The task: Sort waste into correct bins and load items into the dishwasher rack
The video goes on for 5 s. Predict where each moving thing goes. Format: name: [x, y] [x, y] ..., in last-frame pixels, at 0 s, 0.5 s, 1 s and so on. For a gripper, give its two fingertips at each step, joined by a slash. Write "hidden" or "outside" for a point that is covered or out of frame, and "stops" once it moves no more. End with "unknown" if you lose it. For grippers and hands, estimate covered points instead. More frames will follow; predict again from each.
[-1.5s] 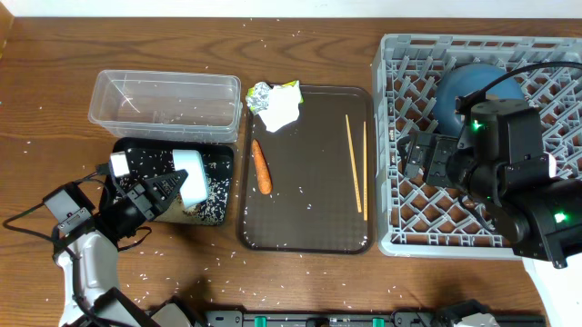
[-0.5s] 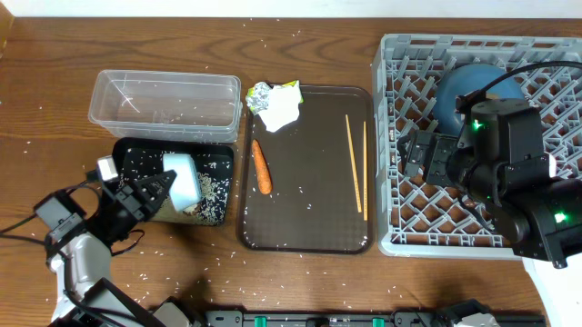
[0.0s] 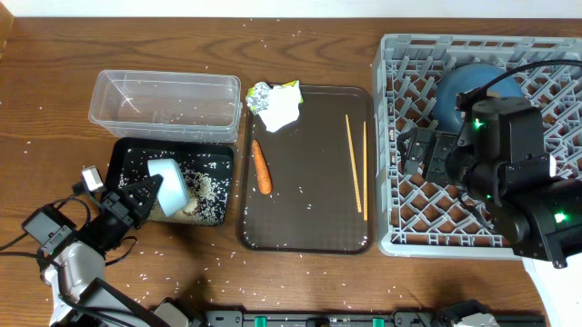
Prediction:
small light blue bowl: [168, 186] [181, 181] [193, 175] [187, 173] [181, 172] [190, 171] [227, 159] [221, 167] [214, 165] [273, 176] [302, 198]
left gripper: [162, 177]/[159, 183] [175, 173]/[172, 179] [188, 168]/[186, 174] [181, 165]/[179, 171] [173, 162]/[171, 168] [183, 161]/[180, 167] [221, 154]/[218, 159] [216, 154]/[214, 160] [207, 152]/[205, 159] [271, 167]/[267, 173] [293, 191]/[285, 195]

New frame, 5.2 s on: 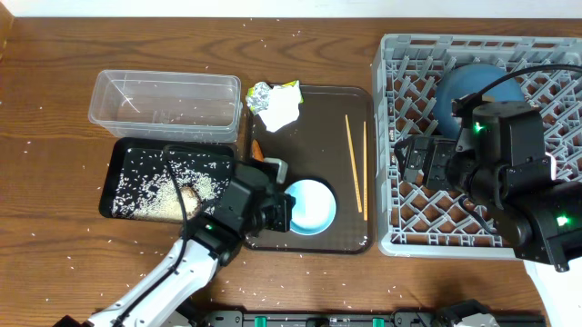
small light blue bowl: [309, 207] [310, 208] [307, 205] [302, 201] [301, 195] [362, 118] [401, 97] [414, 134] [417, 144] [417, 146] [410, 156]
left gripper: [296, 201]/[286, 204] [317, 209]/[316, 217] [323, 210]/[326, 218] [318, 205]/[325, 212] [316, 200]/[326, 207] [374, 123]/[379, 130] [415, 94]/[412, 100] [425, 125]/[422, 132] [431, 129]/[428, 135] [423, 119]/[416, 127] [386, 98]/[382, 108]
right gripper: [396, 146]/[400, 176] [396, 144]/[400, 174] [398, 144]/[403, 175] [401, 144]/[408, 177] [415, 151]/[422, 189] [428, 169]/[434, 213] [435, 173]/[440, 218] [435, 173]/[440, 219] [435, 176]/[440, 221] stops

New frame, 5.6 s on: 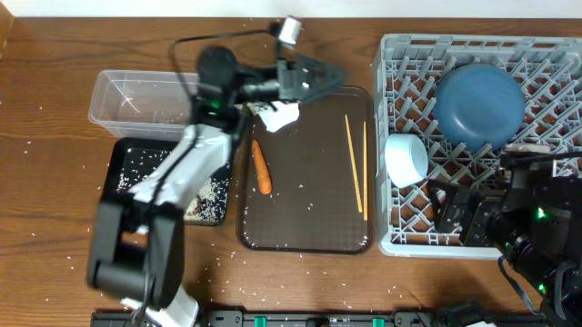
orange carrot: [261, 167] [261, 167] [261, 167] [261, 167] [261, 170] [257, 176] [214, 174] [196, 182] [197, 179] [200, 171] hidden
left gripper: [346, 72]/[340, 83] [291, 112]/[290, 127] [255, 158]/[273, 160] [255, 168]/[276, 170] [255, 173]/[270, 174] [251, 180]/[266, 181] [208, 180]/[222, 180] [189, 190]/[204, 186] [215, 168]/[233, 167] [250, 138]/[273, 141] [274, 121]/[292, 126]
right gripper: [429, 183]/[436, 227] [393, 174]/[406, 209] [379, 165]/[394, 193] [379, 169]/[394, 196] [379, 171]/[394, 198] stops

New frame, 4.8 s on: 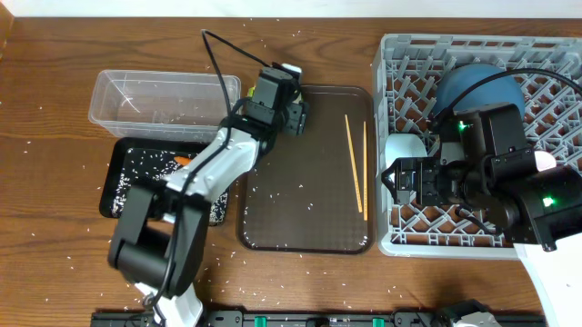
crumpled white napkin: hidden hidden [277, 73] hidden hidden [185, 112] stops
yellow-green foil wrapper: [274, 97] [274, 97] [274, 97] [274, 98] [278, 104] [279, 112] [279, 120] [281, 124] [285, 125] [291, 124] [294, 105]
left gripper: [271, 120]/[296, 126] [276, 117]/[287, 121] [259, 96]/[269, 100] [211, 96]/[224, 98] [251, 106]/[270, 112] [276, 116]/[296, 124] [279, 122]/[294, 129] [278, 124]/[296, 130] [278, 130]/[296, 136] [283, 130]/[298, 136] [285, 119]/[294, 123]
right gripper: [382, 174]/[396, 201] [382, 175]/[396, 201] [382, 175]/[396, 202] [382, 176]/[396, 202] [383, 181]/[397, 207] [384, 183]/[398, 209] [384, 183]/[398, 209] [384, 185]/[399, 210] stops

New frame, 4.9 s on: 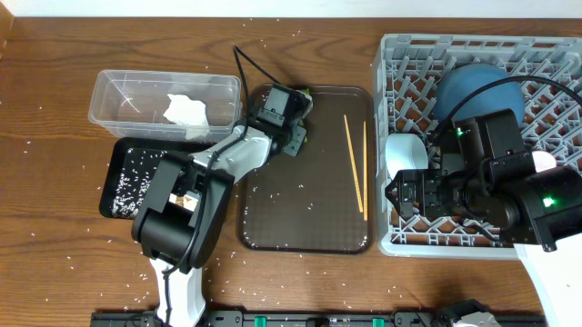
yellow-green foil wrapper: [298, 114] [278, 69] [206, 91] [202, 98] [199, 104] [196, 111] stops
wooden chopstick: [353, 163] [353, 163] [353, 163] [353, 163] [353, 163] [353, 163] [384, 151] [415, 138] [441, 130] [431, 146] [423, 158]
left gripper: [290, 126]/[298, 130] [266, 91]/[276, 95] [195, 102]/[206, 104] [190, 131]/[201, 130] [186, 160]/[196, 156] [182, 189]/[192, 183] stops
right gripper: [386, 189]/[400, 214] [386, 189]/[400, 214] [386, 189]/[400, 214] [372, 180]/[386, 197] [359, 172]/[372, 179] [346, 163]/[358, 162] [377, 152]/[388, 151] [409, 141]/[419, 141] [436, 133]/[444, 133] [394, 143]/[406, 141] [358, 153]/[375, 150]

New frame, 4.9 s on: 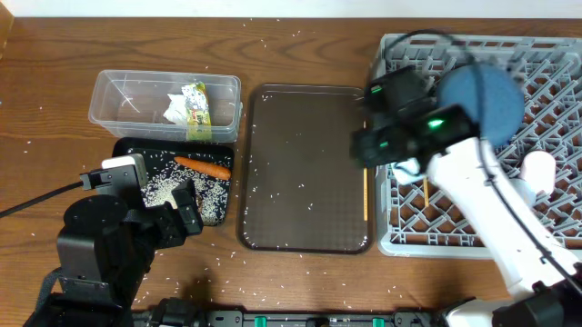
wooden chopstick: [366, 171] [366, 171] [366, 171] [366, 171] [366, 171] [366, 171] [366, 171] [353, 172] [346, 174] [386, 133] [427, 139]
right gripper: [360, 151]/[376, 148] [351, 159]/[369, 156] [342, 168]/[362, 164] [342, 170]/[362, 166] [349, 169]/[367, 165] [349, 169]/[368, 166] [353, 170]/[368, 167] [348, 170]/[357, 169] [341, 170]/[349, 168] [382, 135]/[391, 133] [422, 134]/[432, 133]

